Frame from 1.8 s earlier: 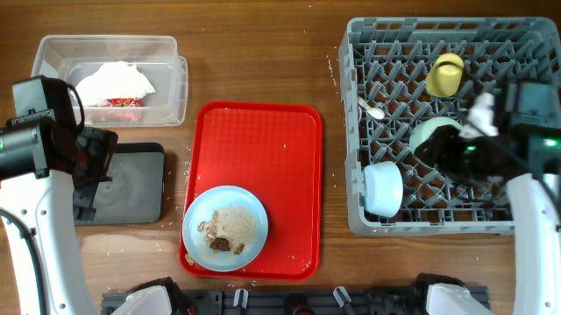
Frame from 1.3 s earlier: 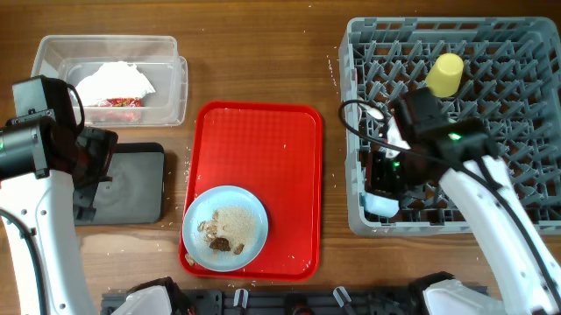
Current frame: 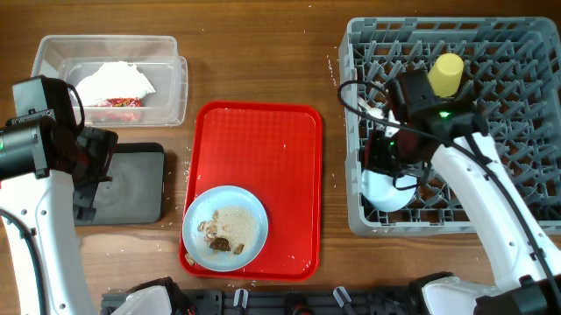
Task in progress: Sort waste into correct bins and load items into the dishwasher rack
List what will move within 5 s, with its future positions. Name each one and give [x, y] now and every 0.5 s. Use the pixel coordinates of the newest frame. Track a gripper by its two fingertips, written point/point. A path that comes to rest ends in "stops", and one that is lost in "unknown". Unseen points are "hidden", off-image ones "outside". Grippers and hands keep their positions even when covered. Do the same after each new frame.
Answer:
light blue bowl: [388, 185] [392, 188] [390, 186] [388, 185] [388, 185] [388, 185] [389, 186] [391, 188] [392, 190] [404, 200] [407, 200]
robot's right gripper: [373, 165]/[374, 166] [398, 194]/[398, 194] [415, 195]/[416, 195] [395, 150]/[397, 151] [388, 179]/[388, 179] [389, 175]/[389, 175] [412, 191]/[412, 191] [417, 182]/[417, 182] [386, 179]/[388, 179] [408, 193]/[408, 193] [418, 194]/[419, 195]

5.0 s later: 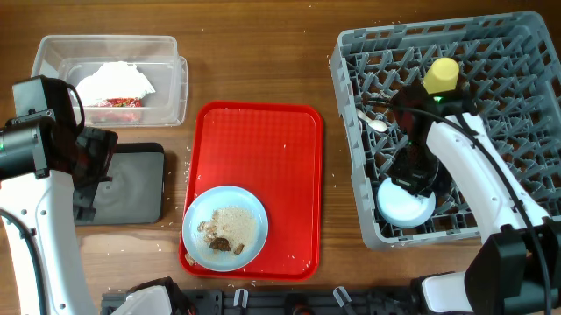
robot's left gripper: [88, 204]/[105, 153] [88, 204]/[105, 153] [88, 204]/[105, 153] [88, 204]/[105, 153] [88, 204]/[105, 153] [88, 204]/[105, 153] [88, 204]/[105, 153] [92, 203]/[109, 152] [165, 182]/[200, 144] [241, 189]/[263, 174] [246, 202]/[260, 191]
robot's right gripper: [418, 194]/[419, 195] [417, 195]/[417, 195] [387, 107]/[421, 121] [315, 103]/[349, 104] [285, 73]/[328, 72] [324, 56]/[368, 62] [409, 39]/[451, 62] [434, 45]/[478, 71] stops

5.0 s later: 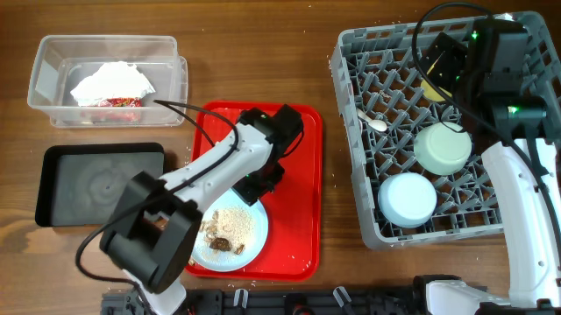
light blue plate: [225, 228] [225, 228] [225, 228] [225, 228] [225, 228] [223, 229] [217, 231] [211, 234] [206, 224] [201, 215] [199, 213]
red tray: [252, 191] [252, 191] [252, 191] [252, 191] [252, 191] [251, 191] [249, 192] [246, 193] [243, 193] stops
rice and food scraps: [228, 230] [228, 230] [228, 230] [228, 230] [228, 230] [226, 231] [220, 234] [215, 236] [210, 228] [205, 220] [203, 218]
robot's left gripper: [246, 202]/[260, 191] [248, 203]/[261, 192] [246, 203]/[257, 193] [239, 203]/[250, 193] [235, 206]/[249, 194] [234, 207]/[246, 197] [238, 203]/[239, 203] [235, 204]/[235, 204] [235, 199]/[235, 199] [233, 190]/[233, 190] [230, 191]/[230, 191]

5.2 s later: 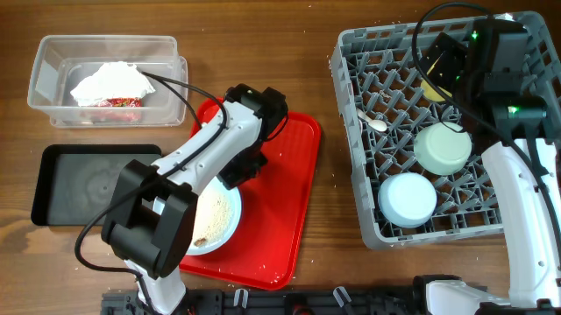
light blue plate: [198, 213] [170, 191] [135, 166] [114, 156] [102, 156] [103, 154] [99, 156] [94, 156] [97, 160] [108, 161] [132, 155]
rice and food scraps: [202, 217] [173, 196] [138, 173] [117, 167] [106, 172] [107, 182] [106, 193] stops
robot's left gripper: [231, 186]/[231, 186] [208, 167]/[208, 167] [170, 130]/[170, 130] [131, 116]/[131, 116] [116, 118]/[116, 118] [107, 119]/[107, 118] [91, 119]/[91, 119] [75, 123]/[75, 123] [70, 126]/[70, 126] [75, 130]/[74, 130] [75, 131]/[75, 131]

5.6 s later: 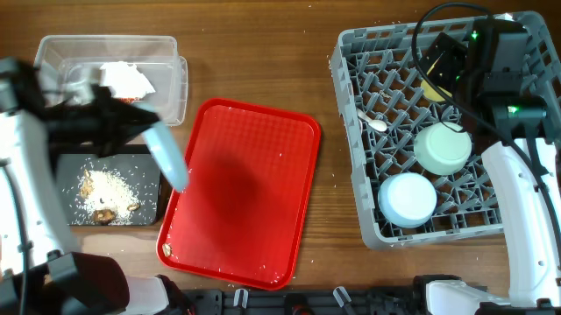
light blue plate: [163, 149] [221, 164] [240, 176] [242, 174] [242, 174] [242, 174] [242, 174] [242, 174] [242, 174] [242, 174] [278, 149]
robot's left gripper: [155, 117]/[155, 117] [263, 134]/[263, 134] [271, 156]/[279, 152] [239, 146]/[273, 126] [157, 137]/[193, 100] stops
robot's right gripper: [435, 45]/[479, 71] [435, 45]/[479, 71] [435, 45]/[479, 71] [425, 44]/[465, 72] [322, 88]/[360, 97] [287, 137]/[326, 131] [292, 139]/[323, 134] [273, 185]/[301, 175] [269, 183]/[290, 183] [276, 183]/[283, 184] [279, 182]/[279, 183]

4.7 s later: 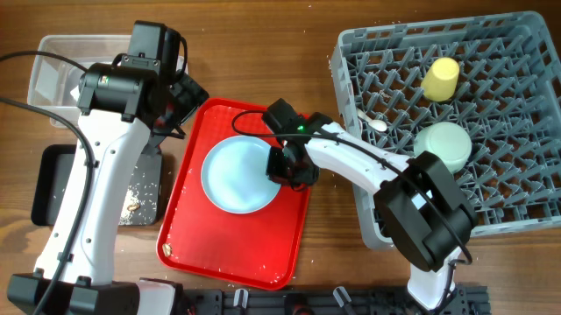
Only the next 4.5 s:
light blue plate: [242, 174] [309, 128] [399, 66] [437, 38] [426, 51] [418, 61] stops
robot's right gripper: [277, 183]/[281, 184] [294, 173]/[294, 173] [421, 77]/[421, 77] [458, 64]/[458, 64] [426, 45]/[479, 65] [423, 137]/[469, 158] [402, 142]/[444, 167] [414, 140]/[464, 152] [401, 155]/[443, 157] [401, 160]/[446, 160]

